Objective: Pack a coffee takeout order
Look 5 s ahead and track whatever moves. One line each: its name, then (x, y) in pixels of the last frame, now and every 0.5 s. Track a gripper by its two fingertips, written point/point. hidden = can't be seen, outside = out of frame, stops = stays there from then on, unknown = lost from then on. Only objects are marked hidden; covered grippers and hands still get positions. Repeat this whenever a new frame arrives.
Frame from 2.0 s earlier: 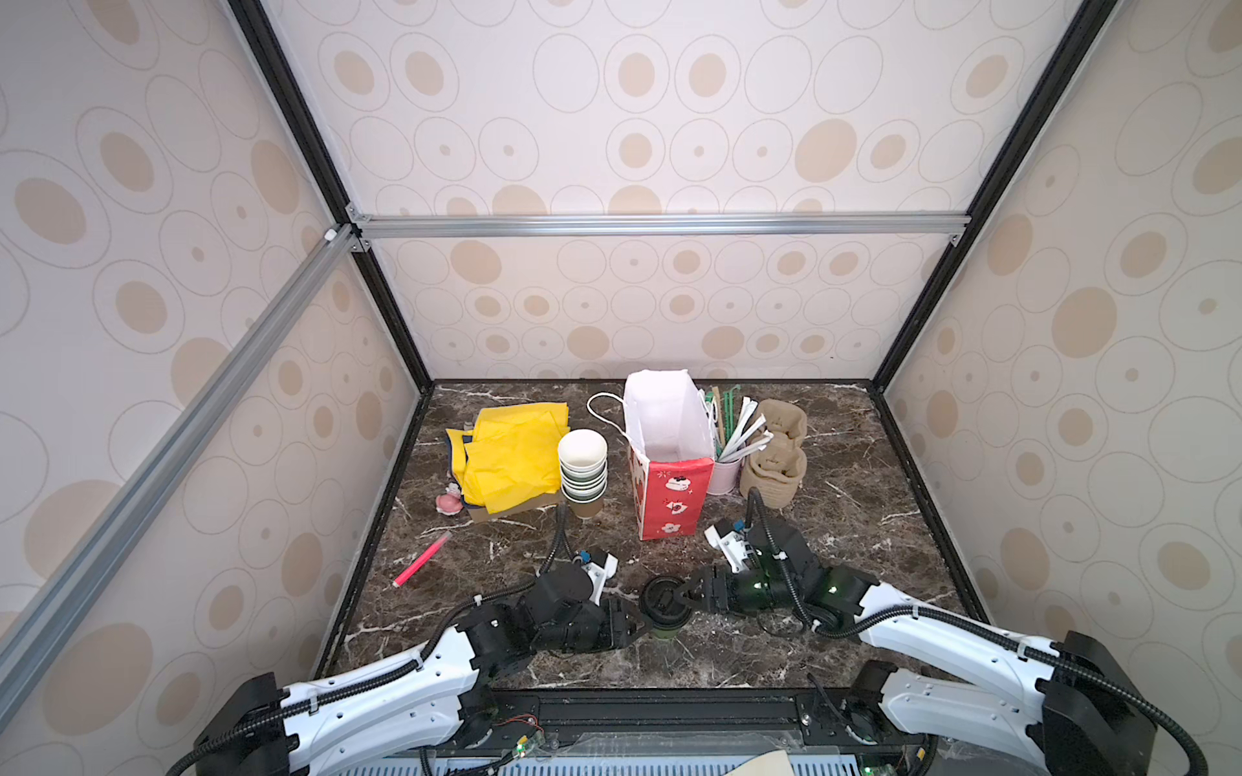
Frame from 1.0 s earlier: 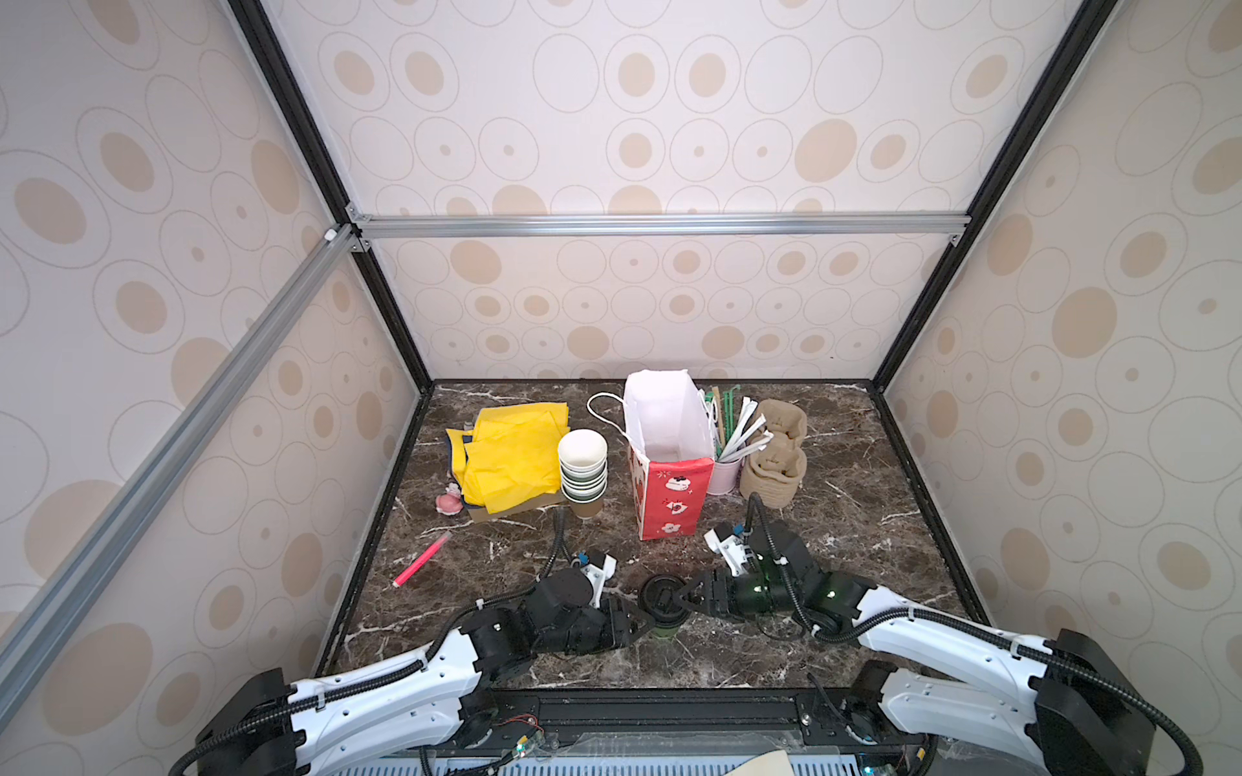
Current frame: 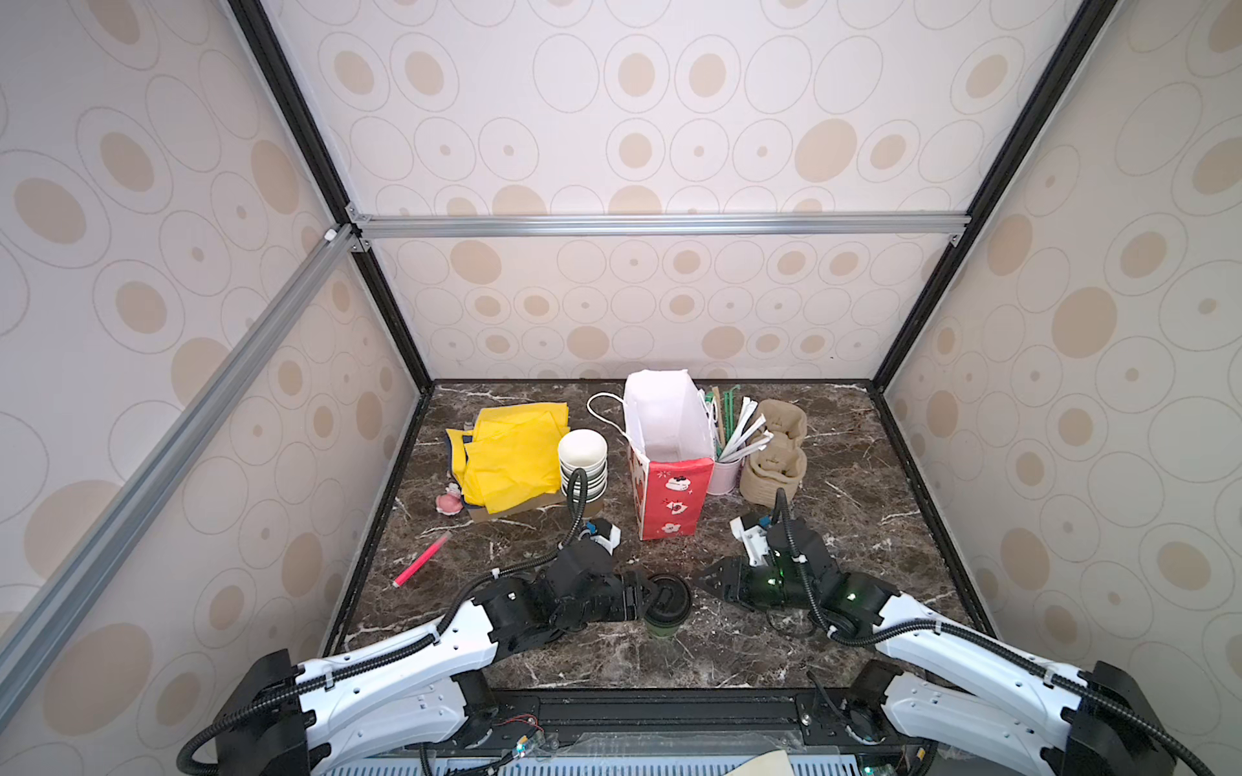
robot's right gripper: (694, 578)/(705, 584) (686, 586)/(694, 591) (691, 588)/(704, 594) (694, 607)/(704, 612) (685, 606)/(692, 611) (693, 594)/(709, 600) (671, 592)/(692, 602) (661, 597)/(680, 606) (665, 597)/(686, 604) (689, 598)/(704, 604) (683, 603)/(694, 608)

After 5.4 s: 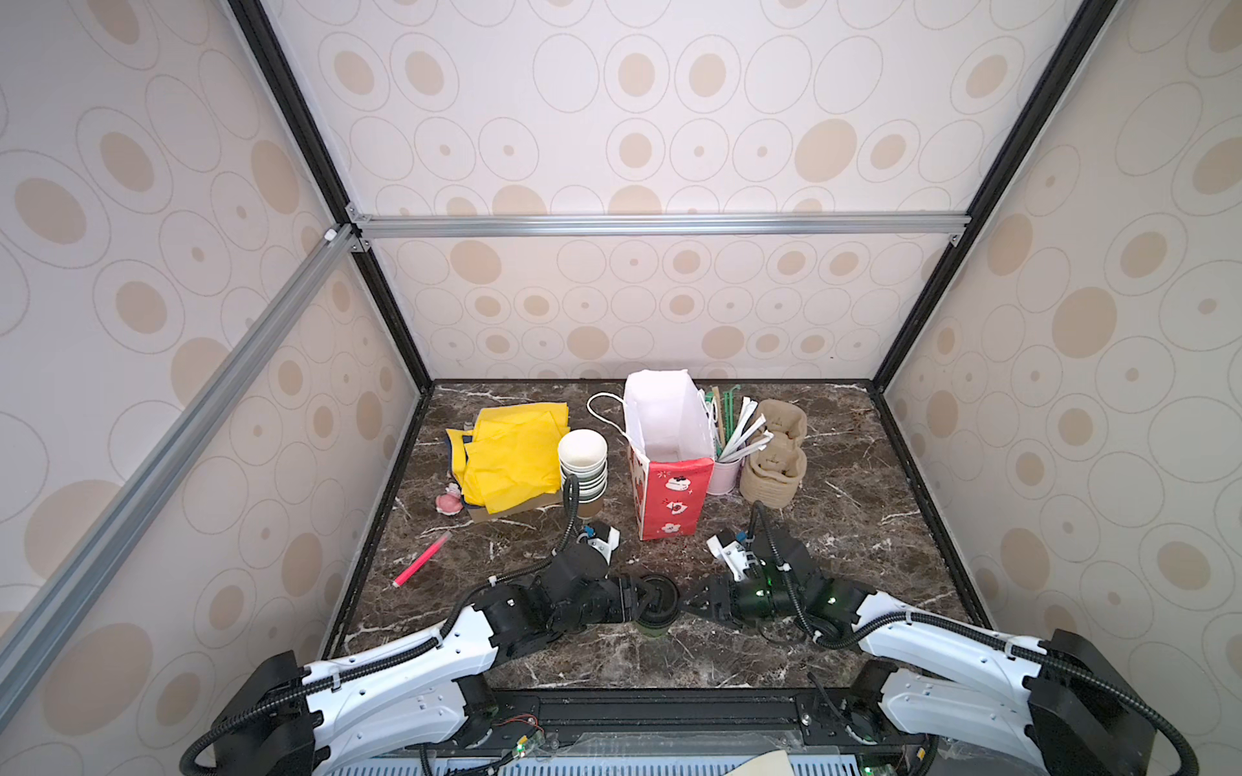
robot's left gripper: (632, 595)/(653, 594) (621, 592)/(652, 590) (619, 587)/(638, 585) (623, 593)/(640, 591) (612, 551)/(639, 547) (599, 491)/(626, 491) (604, 427)/(641, 422) (586, 394)/(624, 384) (588, 385)/(625, 377) stops
robot's right gripper: (679, 605)/(690, 610) (678, 585)/(699, 591) (670, 596)/(690, 602) (670, 596)/(690, 603) (741, 532)/(767, 535) (779, 496)/(816, 498) (803, 440)/(828, 454) (772, 437)/(796, 449) stops

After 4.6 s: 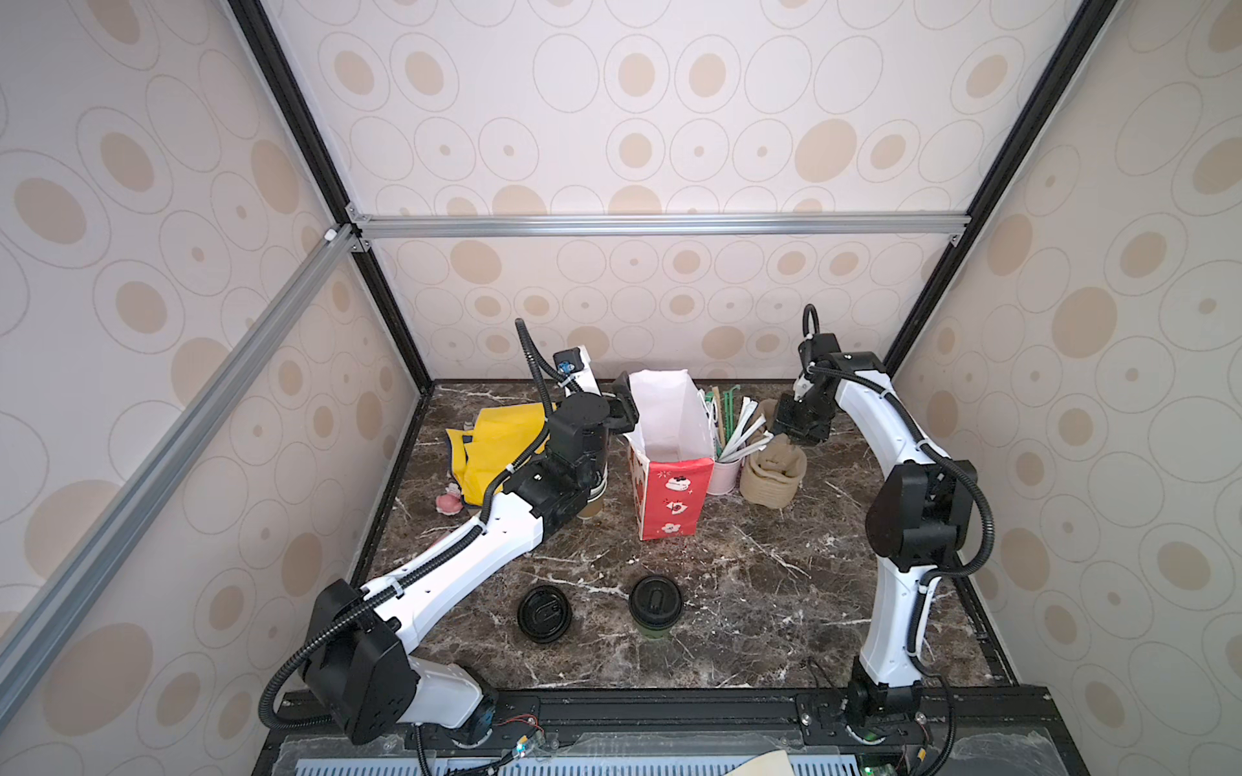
brown pulp cup carrier: (774, 444) (776, 444) (786, 444) (798, 433) (821, 415) (782, 409) (729, 398) (687, 382) (678, 390) (676, 404) (675, 417)
robot's left gripper: (587, 382)/(623, 374) (585, 381)/(620, 373) (580, 384)/(615, 376) (574, 372)/(608, 360) (598, 379)/(630, 367) (607, 401)/(626, 394) (613, 410)/(625, 406) (623, 415)/(624, 414) (631, 422)/(632, 421) stops
robot's right gripper: (769, 435)/(789, 442) (770, 439)/(787, 443) (779, 442)/(793, 446) (789, 430)/(803, 433) (813, 408)/(829, 412) (777, 399)/(794, 402) (718, 393)/(734, 396) (673, 375)/(687, 378) (664, 375)/(678, 378) (668, 398)/(683, 399) (664, 410)/(680, 409)

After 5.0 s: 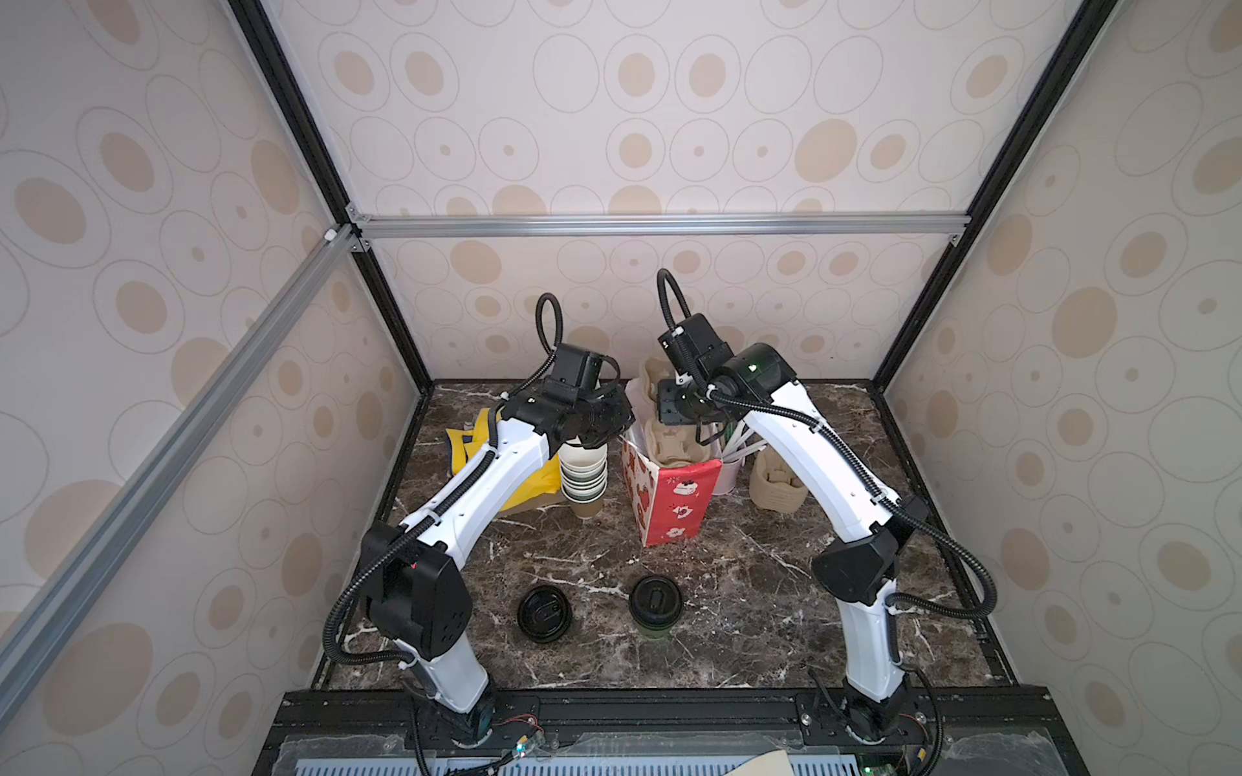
brown pulp cup carrier: (675, 417) (677, 429) (675, 436) (674, 445) (673, 455) hidden hidden hidden hidden hidden (671, 477)
robot's right gripper: (664, 410)/(680, 409) (667, 425)/(682, 425) (664, 433)/(678, 434) (662, 443)/(676, 443) (659, 452)/(673, 452) (661, 462)/(675, 462) (657, 477)/(672, 476) (656, 484)/(676, 482) (650, 473)/(681, 472) (657, 456)/(685, 456) (659, 446)/(683, 446)

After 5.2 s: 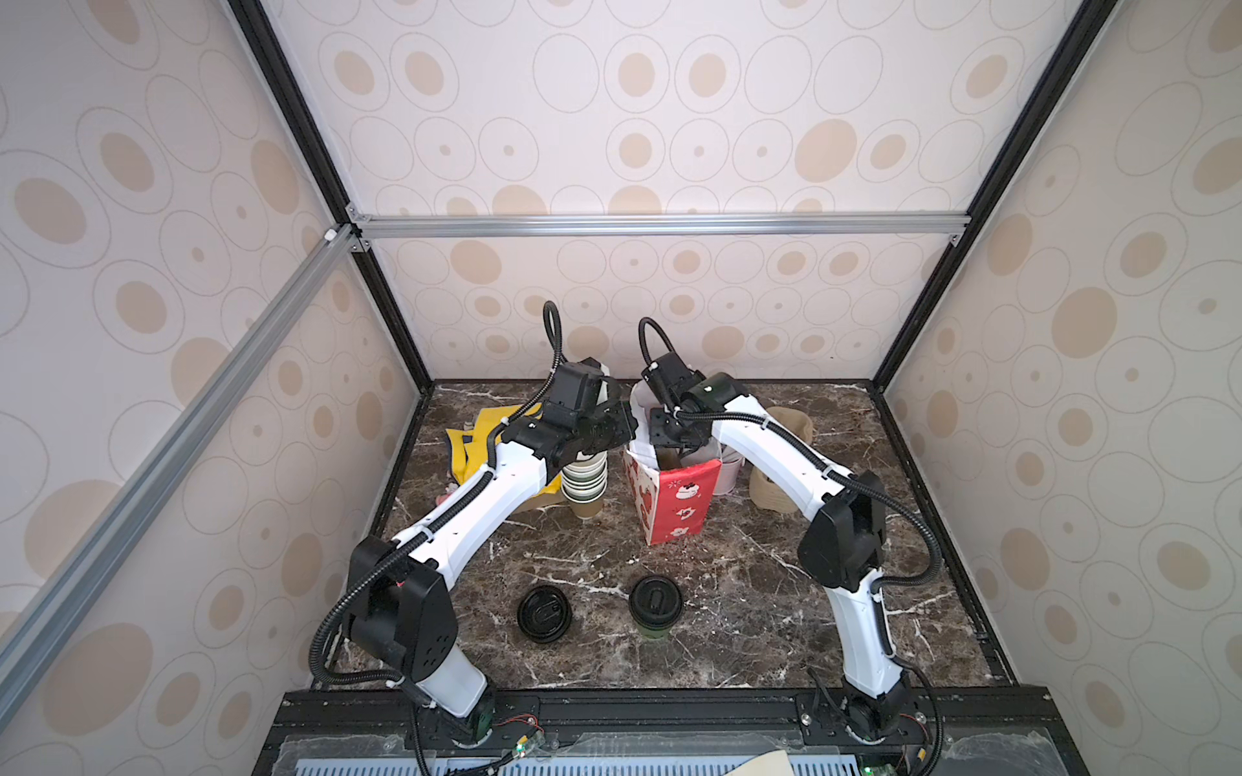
robot's left gripper: (637, 425)/(638, 424) (637, 427)/(637, 427) (636, 427)/(637, 427) (622, 426)/(644, 420) (579, 402)/(629, 397) (533, 455)/(580, 437) (510, 512)/(549, 485) (515, 526)/(552, 498) stops
robot's right gripper: (656, 437)/(679, 437) (656, 417)/(680, 419) (643, 408)/(669, 407) (698, 401)/(731, 400) (713, 434)/(746, 433) (687, 504)/(722, 497) (638, 579)/(686, 578) (636, 603)/(687, 606) stops

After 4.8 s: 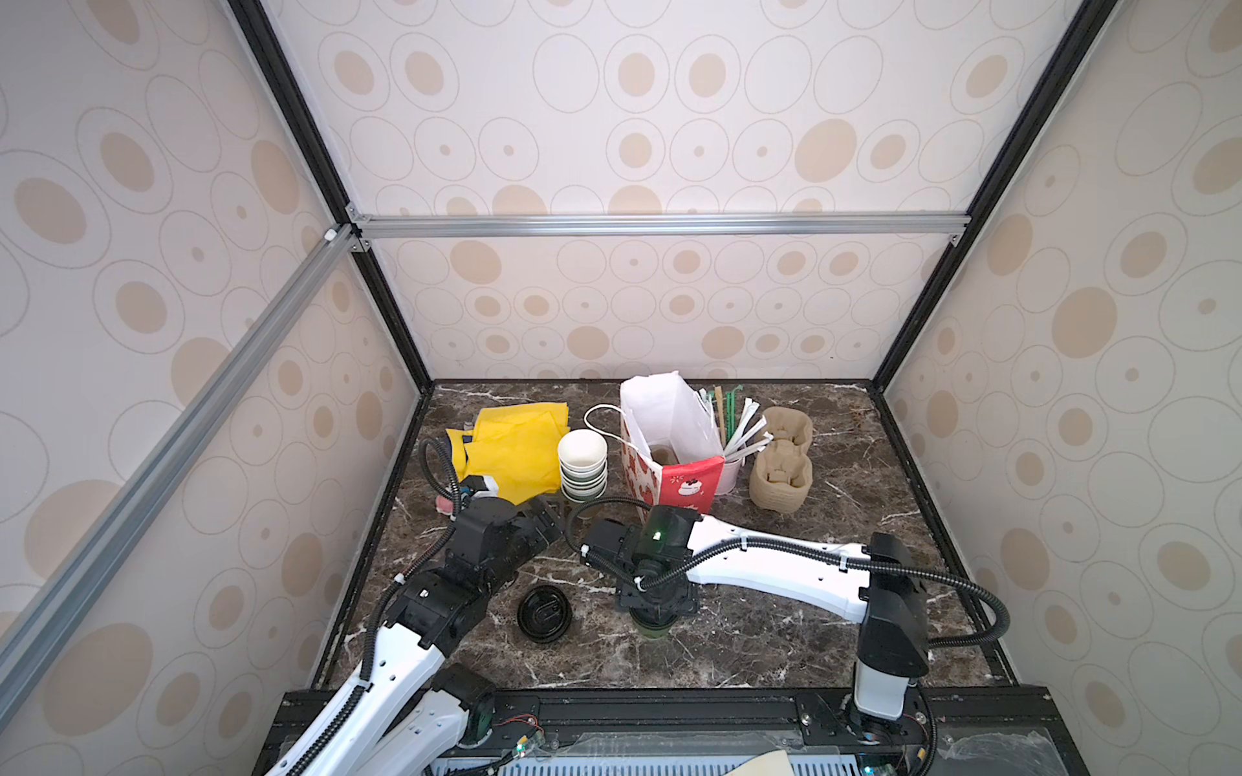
green coffee cup with black lid: (656, 605) (656, 605) (661, 604) (699, 593) (733, 572) (751, 549) (762, 525) (766, 513) (760, 507) (744, 498) (706, 473)
red and white paper bag: (671, 460) (671, 460) (671, 460) (671, 460) (671, 460) (671, 460) (671, 460) (674, 463) (680, 482) (685, 503) (683, 506)
brown pulp cup carrier: (671, 477) (671, 477) (671, 477) (671, 477) (671, 477) (671, 477) (671, 477) (673, 481) (676, 500) (681, 521) (681, 524)
robot's left gripper: (523, 530)/(559, 502) (522, 528)/(557, 501) (523, 517)/(559, 492) (541, 483)/(579, 466) (595, 440)/(623, 425) (617, 424)/(633, 414) (626, 429)/(633, 425) (636, 430)/(637, 430) (647, 452)/(648, 451) (648, 473)/(650, 472) (642, 476)/(643, 475)
robot's right gripper: (633, 600)/(679, 603) (634, 599)/(678, 602) (639, 599)/(680, 600) (679, 586)/(724, 590) (734, 560)/(780, 568) (743, 535)/(789, 543) (754, 512)/(799, 522) (762, 497)/(807, 507) (765, 499)/(808, 507) (757, 492)/(797, 498) (706, 467)/(746, 469)

